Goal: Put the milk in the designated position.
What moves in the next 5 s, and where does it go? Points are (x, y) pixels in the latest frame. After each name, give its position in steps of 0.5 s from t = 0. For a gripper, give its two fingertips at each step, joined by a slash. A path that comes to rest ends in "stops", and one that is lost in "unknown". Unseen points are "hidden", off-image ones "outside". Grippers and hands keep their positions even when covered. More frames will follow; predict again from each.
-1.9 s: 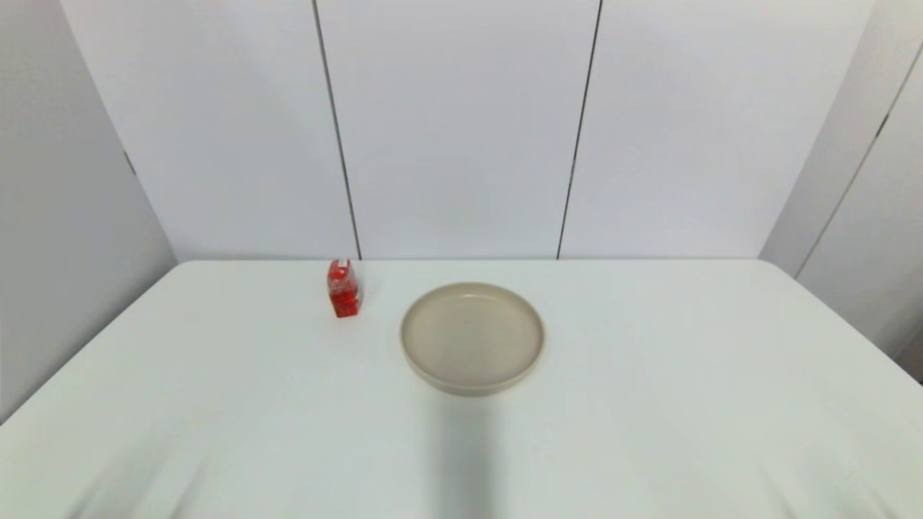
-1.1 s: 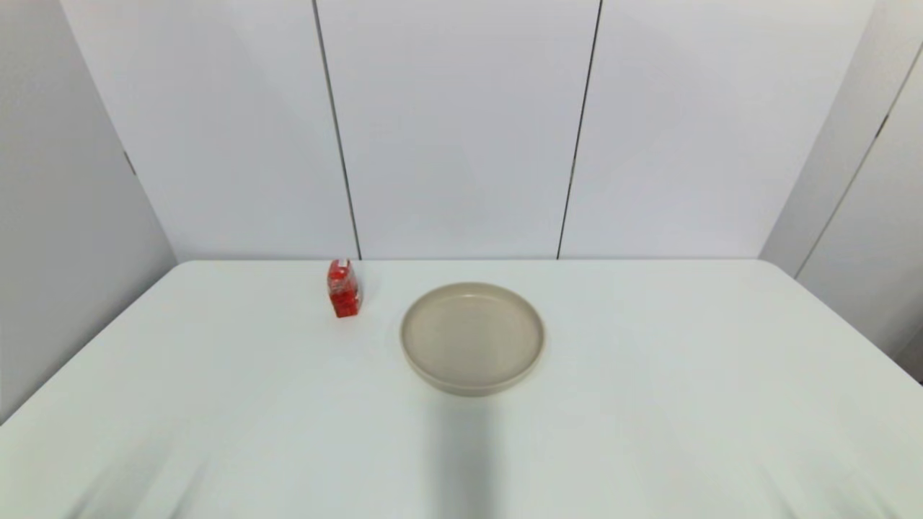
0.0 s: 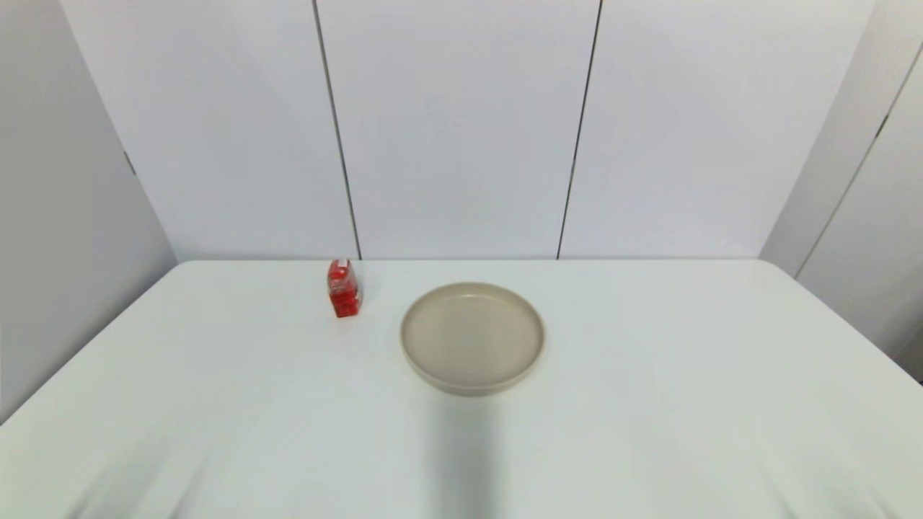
robot's left gripper: outside outside outside/(49, 490) (51, 337)/(149, 355) (231, 293)/(307, 298) (275, 293)/(345, 297) (304, 284)/(367, 288) (305, 268)/(364, 274) (306, 271)/(364, 276) (313, 275)/(369, 278) (316, 273)/(372, 276)

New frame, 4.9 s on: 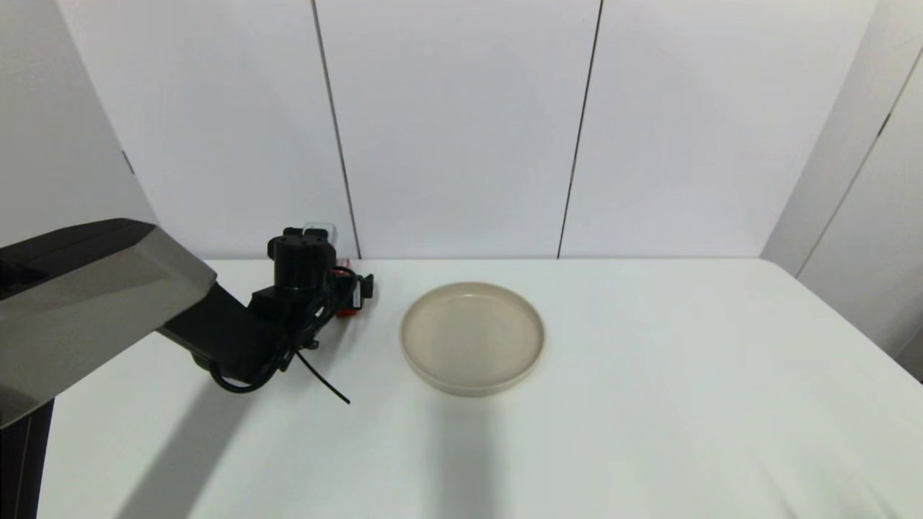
red milk carton: (343, 288) (341, 288) (333, 284) (316, 272) (298, 260) (330, 286) (394, 337) (459, 388) (473, 395) stops
robot's left gripper: (316, 273)/(372, 275) (318, 275)/(371, 278) (336, 275)/(354, 276) (334, 263)/(349, 263) (311, 240)/(327, 244) (353, 261)/(367, 272) (457, 299)/(469, 314) (509, 371)/(517, 391) (500, 393)/(505, 413) (504, 387)/(509, 407) (509, 379)/(514, 398)

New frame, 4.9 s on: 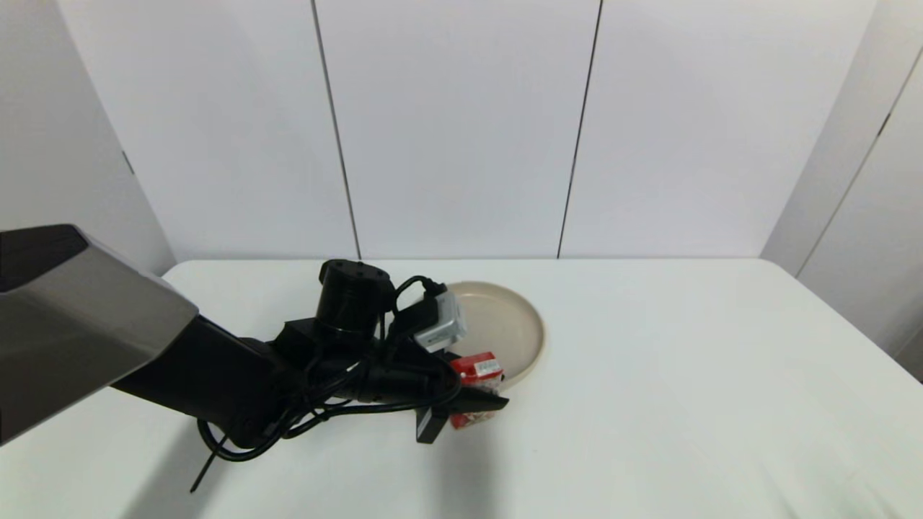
robot's left gripper: (509, 379)/(514, 398) (512, 381)/(516, 400) (511, 386)/(516, 405) (511, 387)/(516, 407) (510, 378)/(519, 419) (506, 354)/(523, 419) (451, 283)/(476, 358) (225, 214)/(270, 279) (1, 274)/(87, 330) outside/(59, 502) outside

